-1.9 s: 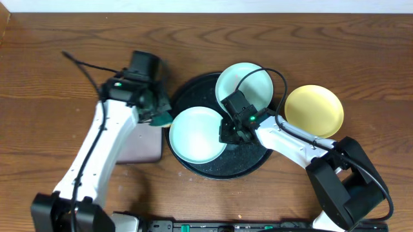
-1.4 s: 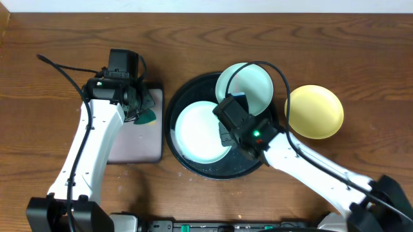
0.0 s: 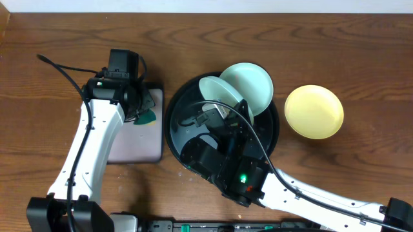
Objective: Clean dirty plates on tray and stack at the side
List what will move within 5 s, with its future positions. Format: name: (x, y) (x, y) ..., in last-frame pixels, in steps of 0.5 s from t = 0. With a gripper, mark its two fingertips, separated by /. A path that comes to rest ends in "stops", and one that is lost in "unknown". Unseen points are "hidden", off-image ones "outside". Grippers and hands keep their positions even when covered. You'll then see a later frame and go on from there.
mint green plate: (226, 101) (212, 113) (218, 108) (305, 92) (317, 105) (315, 110) stops
mint green plate: (245, 90) (245, 90) (245, 90) (245, 90) (245, 90) (245, 90) (245, 90) (242, 93) (236, 100) (229, 107) (220, 116)
robot's right gripper: (244, 102)/(244, 102) (232, 113)/(232, 113) (251, 100)/(251, 100) (337, 102)/(337, 102) (349, 115)/(349, 115) (339, 113)/(345, 116) (301, 68)/(310, 68) (268, 77)/(278, 77) (268, 81)/(268, 81) (260, 99)/(260, 99) (245, 112)/(245, 112)

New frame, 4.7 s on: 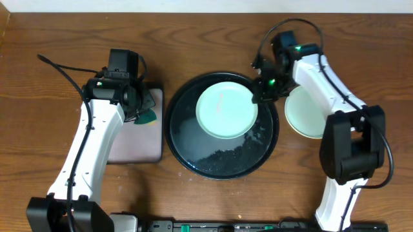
mint green plate: (226, 110) (218, 117) (216, 111) (217, 109) (216, 110) (216, 114) (216, 116) (214, 117) stops
green and yellow sponge: (145, 113) (162, 114) (191, 117) (199, 113) (205, 117) (212, 124) (205, 113) (199, 110) (200, 118) (209, 120) (209, 113)
robot's left gripper: (139, 105)/(141, 104) (158, 104)/(160, 103) (195, 109)/(197, 109) (203, 99)/(204, 99) (206, 111)/(208, 111) (213, 121)/(215, 122) (208, 117)/(210, 118) (199, 96)/(200, 96) (200, 113)/(202, 113) (220, 121)/(222, 121) (204, 103)/(205, 103)
robot's right gripper: (252, 102)/(252, 102) (245, 112)/(245, 112) (242, 111)/(242, 111) (236, 112)/(245, 114) (234, 116)/(242, 117) (234, 115)/(243, 117) (241, 121)/(248, 123) (238, 121)/(239, 121) stops

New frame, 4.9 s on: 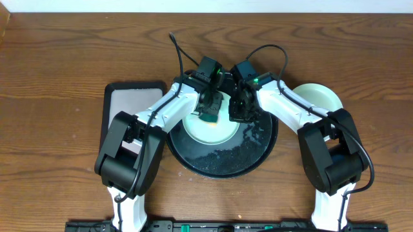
mint green plate: (212, 117) (211, 118) (211, 119) (210, 120) (210, 120) (210, 120) (218, 111) (224, 103) (230, 96) (235, 92) (228, 100)
green and yellow sponge: (210, 111) (204, 119) (212, 116) (201, 123) (210, 116) (185, 100) (165, 93) (162, 94) stops
robot's left gripper: (208, 103)/(209, 104) (207, 117)/(208, 118) (211, 109)/(212, 109) (201, 122)/(203, 122) (218, 109)/(220, 109) (182, 94)/(184, 94) (158, 81)/(160, 81) (159, 86)/(161, 85) stops
robot's right gripper: (239, 119)/(239, 119) (239, 119)/(239, 119) (239, 119)/(239, 119) (238, 119)/(238, 119) (238, 119)/(238, 119) (238, 119)/(238, 119) (242, 107)/(242, 107) (252, 99)/(252, 99) (248, 94)/(248, 94) (251, 90)/(251, 90) (250, 99)/(250, 99)

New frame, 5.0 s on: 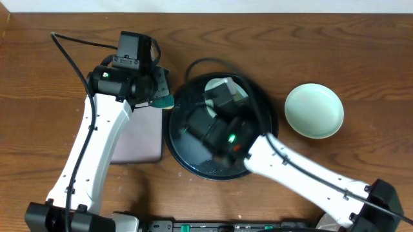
mint green plate: (228, 100) (240, 111) (287, 108) (324, 106) (319, 108) (315, 110) stops
green and yellow sponge: (162, 97) (162, 97) (161, 97) (158, 98) (145, 107) (136, 117) (139, 123) stops
robot's left gripper: (159, 86)/(161, 86) (159, 86)/(161, 86) (157, 86)/(159, 85) (156, 86)/(158, 85) (147, 95)/(149, 94) (133, 112)/(135, 112) (129, 124)/(149, 120) (124, 102)/(148, 96) (120, 97)/(145, 90) stops
robot's right gripper: (250, 99)/(250, 99) (271, 102)/(271, 102) (347, 99)/(347, 99) (353, 119)/(353, 119) (319, 114)/(340, 121) (303, 93)/(330, 98) (301, 95)/(328, 100) (302, 100)/(328, 105) (314, 93)/(352, 97) (316, 94)/(355, 97) (301, 88)/(341, 82)

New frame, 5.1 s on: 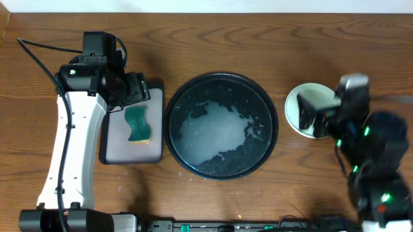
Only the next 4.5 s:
robot's left gripper: (120, 98)/(146, 90) (120, 98)/(146, 90) (120, 98)/(146, 90) (120, 98)/(146, 90) (117, 92)/(144, 85) (106, 95)/(137, 96) (113, 122)/(142, 124) (117, 132)/(144, 133) stops
robot's right gripper: (298, 97)/(337, 90) (289, 133)/(324, 126) (290, 136)/(324, 129) stops

